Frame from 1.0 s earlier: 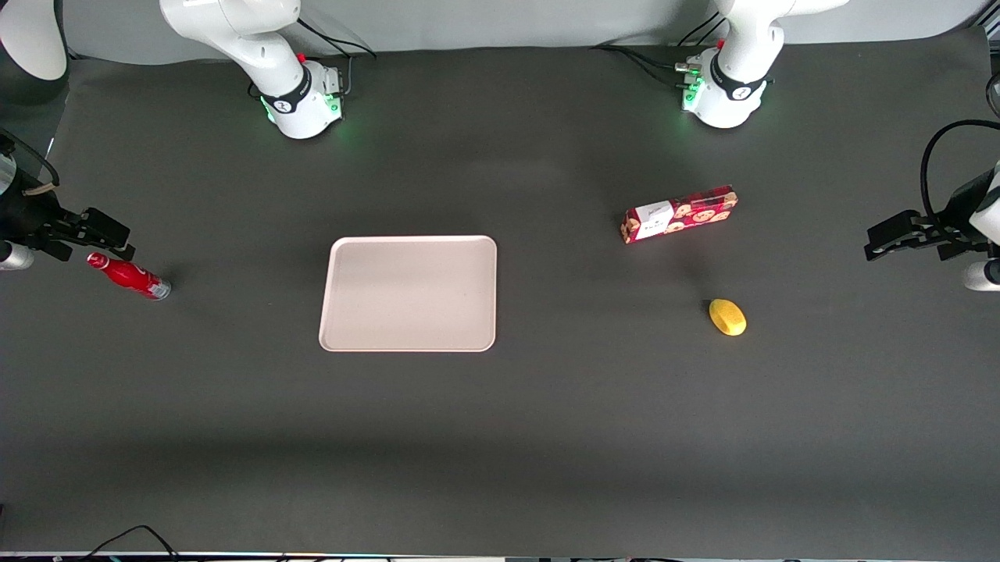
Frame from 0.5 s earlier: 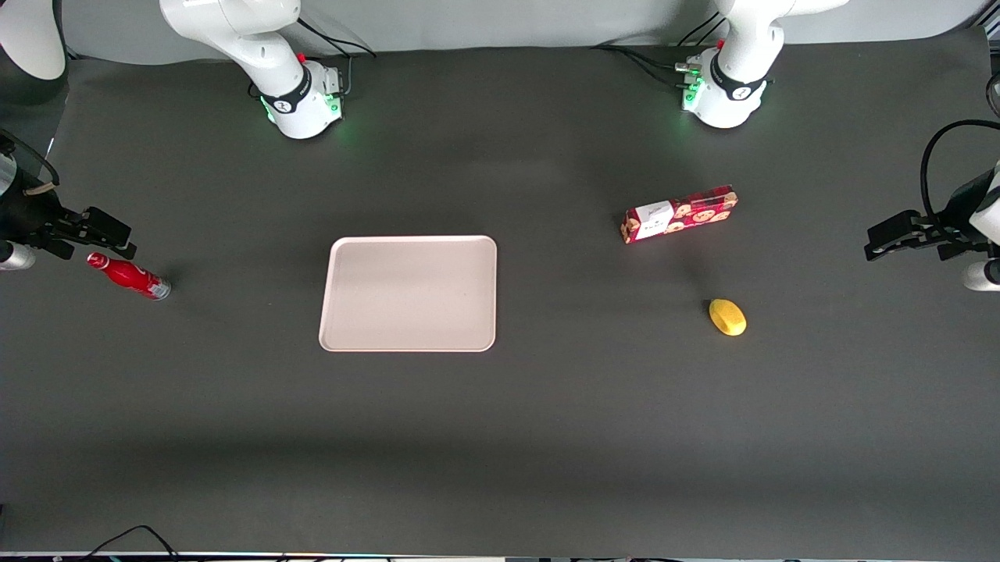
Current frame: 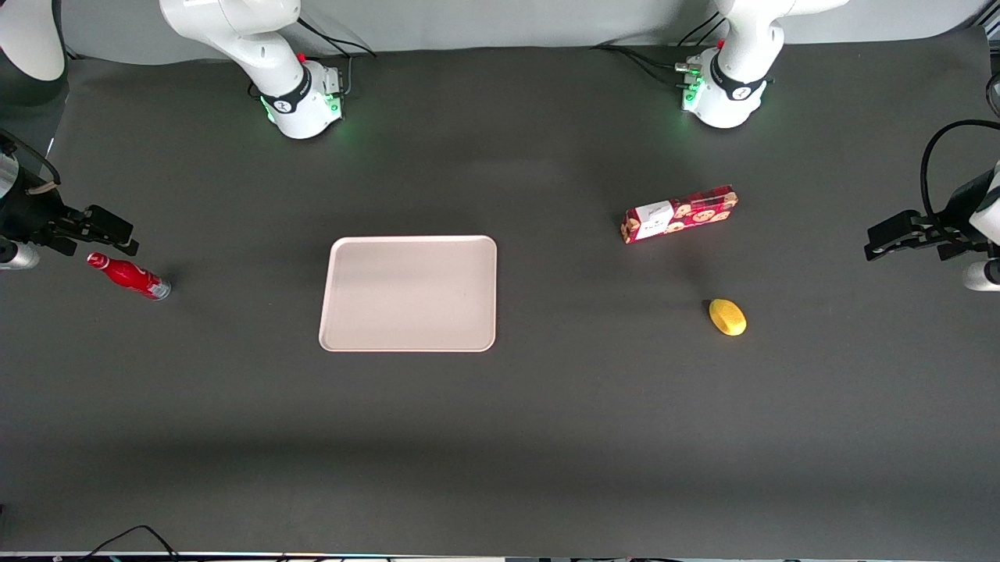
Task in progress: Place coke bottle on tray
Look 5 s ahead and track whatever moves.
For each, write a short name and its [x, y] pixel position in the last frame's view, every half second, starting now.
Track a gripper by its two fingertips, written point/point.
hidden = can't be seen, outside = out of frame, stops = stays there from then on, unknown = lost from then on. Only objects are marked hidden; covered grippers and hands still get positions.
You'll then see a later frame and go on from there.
red coke bottle: [130, 276] [130, 276] [130, 276] [130, 276] [130, 276] [130, 276] [130, 276] [123, 275] [89, 261] [89, 251] [164, 265]
gripper: [78, 251]/[135, 251] [39, 232]/[91, 236] [39, 238]/[86, 244] [44, 240]/[87, 247] [67, 247]/[107, 255] [79, 257]/[118, 266] [92, 262]/[116, 268] [97, 266]/[110, 268] [45, 253]/[59, 254] outside/[15, 227] [119, 254]/[134, 258]

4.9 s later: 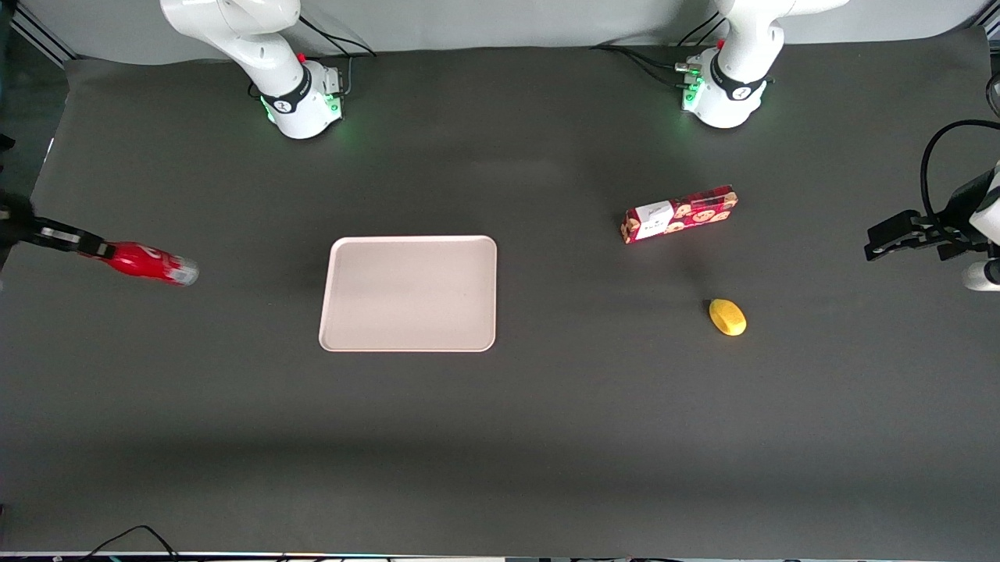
red coke bottle: [144, 261] [286, 293] [324, 294] [323, 296] [326, 303] stops
gripper: [98, 250]/[113, 253] [254, 280]/[267, 287] [299, 282]/[311, 289] [300, 286]/[312, 294] [302, 291]/[314, 298] [300, 295]/[319, 308] [290, 289]/[324, 313] [251, 286]/[289, 309] [160, 239]/[209, 255] [126, 212]/[179, 216] [125, 244]/[179, 247]

